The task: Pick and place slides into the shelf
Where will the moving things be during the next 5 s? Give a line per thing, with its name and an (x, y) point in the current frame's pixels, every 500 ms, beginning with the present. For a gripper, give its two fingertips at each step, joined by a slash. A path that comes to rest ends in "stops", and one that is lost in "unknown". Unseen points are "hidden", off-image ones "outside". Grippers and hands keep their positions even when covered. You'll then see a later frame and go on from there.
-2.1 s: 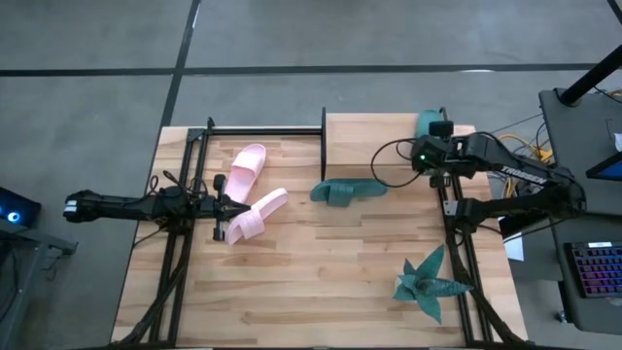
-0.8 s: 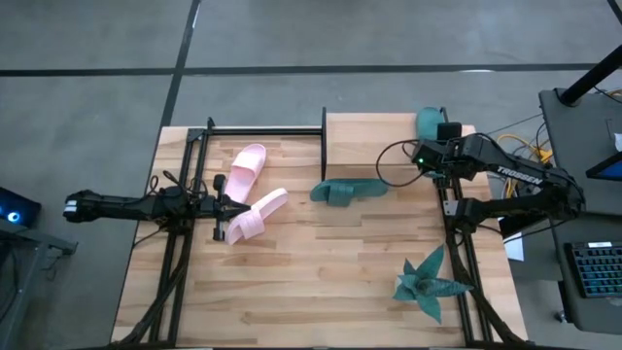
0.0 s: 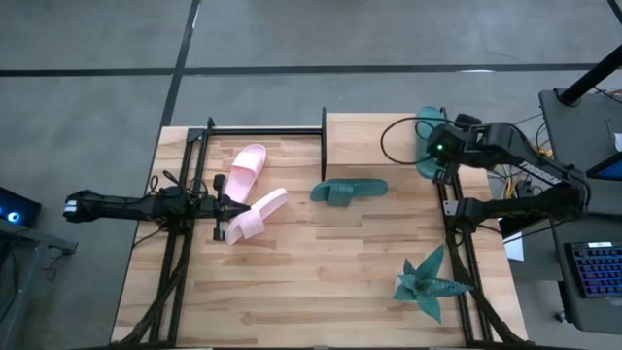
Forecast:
green slide sandal: (348, 191) (348, 191) (348, 191) (348, 191) (348, 191) (348, 191) (349, 191) (351, 191) (354, 193) (358, 202) (354, 203)
robot's left gripper: (251, 209)/(251, 209) (250, 206)/(250, 206) (257, 203)/(257, 204) (289, 198)/(289, 210) (322, 204)/(323, 215) (329, 200)/(332, 210) (325, 192)/(329, 202) (330, 192)/(334, 202) (337, 198)/(341, 207) (341, 209)/(341, 209) (333, 201)/(333, 201)
robot's right gripper: (442, 153)/(447, 143) (402, 167)/(404, 157) (381, 164)/(384, 156) (380, 157)/(384, 150) stops

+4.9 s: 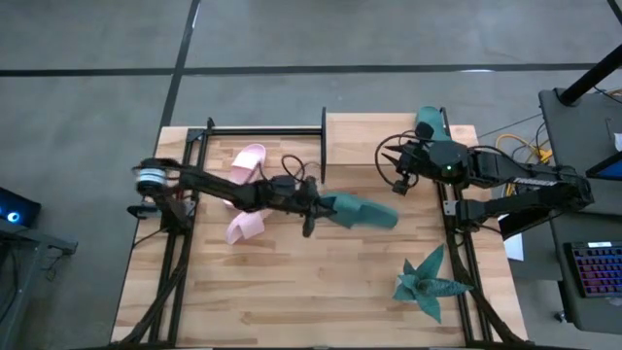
green slide sandal: (358, 211) (341, 173) (328, 154) (332, 150) (333, 149) (335, 149) (338, 150) (349, 141) (366, 150) (368, 175) (365, 179)
robot's left gripper: (336, 208)/(336, 208) (314, 178)/(314, 178) (302, 162)/(302, 162) (300, 156)/(300, 156) (299, 158)/(299, 158) (302, 166)/(302, 166) (308, 168)/(308, 168) (304, 162)/(304, 169) (290, 164)/(289, 184) (299, 168)/(300, 185) (327, 174)/(325, 188)
robot's right gripper: (382, 153)/(384, 149) (374, 184)/(373, 175) (347, 190)/(343, 174) (351, 174)/(343, 165) (359, 164)/(351, 157) (357, 160)/(351, 155) (358, 157)/(353, 152) (364, 149)/(364, 148) (387, 153)/(387, 151) (389, 179)/(389, 178) (386, 183)/(385, 182)

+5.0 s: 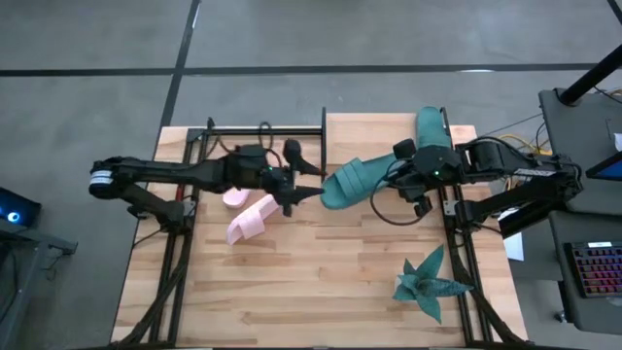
green slide sandal: (365, 179) (365, 181) (366, 180) (360, 166) (368, 153) (378, 142) (384, 145) (389, 147) stops
robot's left gripper: (327, 174)/(325, 188) (347, 168)/(344, 182) (347, 175)/(347, 175) (343, 161)/(343, 161) (351, 145)/(351, 145) (369, 138)/(369, 138) (379, 140)/(379, 140) (381, 144)/(381, 144) (384, 144)/(383, 152) (382, 140)/(380, 154) (383, 148)/(380, 165)
robot's right gripper: (386, 183)/(385, 182) (385, 185)/(385, 184) (386, 185)/(385, 183) (399, 176)/(398, 166) (415, 129)/(420, 121) (418, 123)/(422, 116) stops

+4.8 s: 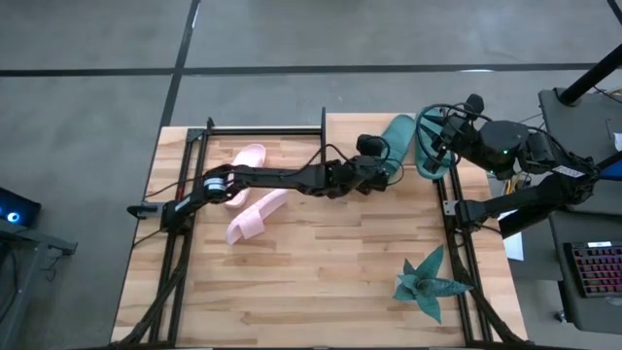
robot's left gripper: (382, 143)/(379, 159) (371, 151)/(368, 171) (330, 184)/(328, 190) (298, 176)/(298, 178) (280, 179)/(280, 180) (280, 182)/(280, 184) (282, 185)/(282, 187) stops
robot's right gripper: (418, 122)/(422, 117) (418, 123)/(421, 118) (391, 164)/(392, 157) (380, 168)/(383, 155) (381, 171)/(382, 160) (383, 164)/(384, 153) (386, 155)/(386, 154) (391, 148)/(391, 147) (395, 148)/(395, 148) (401, 153)/(401, 153) (402, 159)/(401, 155)

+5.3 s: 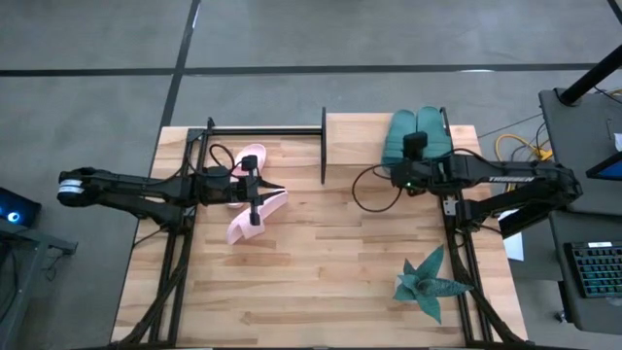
robot's left gripper: (284, 187)/(284, 188) (284, 187)/(284, 188) (282, 217)/(282, 218) (266, 229)/(266, 230) (271, 251)/(273, 258) (254, 255)/(259, 267) (245, 243)/(250, 253) (242, 242)/(247, 252) (238, 243)/(243, 253) (227, 229)/(235, 236) (226, 223)/(235, 229)
robot's right gripper: (402, 159)/(402, 150) (405, 148)/(409, 137) (403, 144)/(409, 134) (403, 144)/(408, 135) (401, 144)/(406, 134) (400, 143)/(406, 134) (400, 142)/(405, 134) (400, 142)/(405, 134) (399, 144)/(404, 135) (399, 146)/(404, 137) (399, 150)/(403, 141)

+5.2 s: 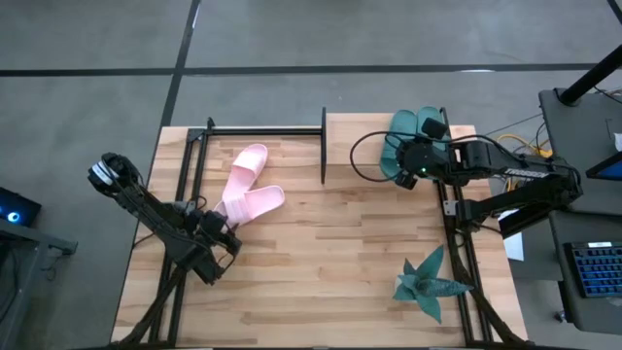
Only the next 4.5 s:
pink slide sandal: (248, 207) (251, 205) (255, 205) (269, 206) (277, 221) (279, 228) (280, 232) (281, 235) (281, 237) (293, 219)
robot's left gripper: (229, 219)/(237, 226) (235, 219)/(243, 225) (245, 227)/(246, 227) (253, 229)/(253, 229) (255, 239)/(255, 239) (256, 246)/(256, 246) (256, 248)/(256, 248) (256, 252)/(256, 252) (257, 252)/(257, 252) (258, 244)/(257, 256)
robot's right gripper: (399, 149)/(403, 141) (399, 149)/(403, 141) (397, 148)/(402, 141) (367, 187)/(366, 183) (354, 225)/(352, 223) (333, 234)/(327, 231) (328, 231)/(320, 230) (332, 228)/(324, 226) (325, 240)/(320, 239) (332, 230)/(331, 229)

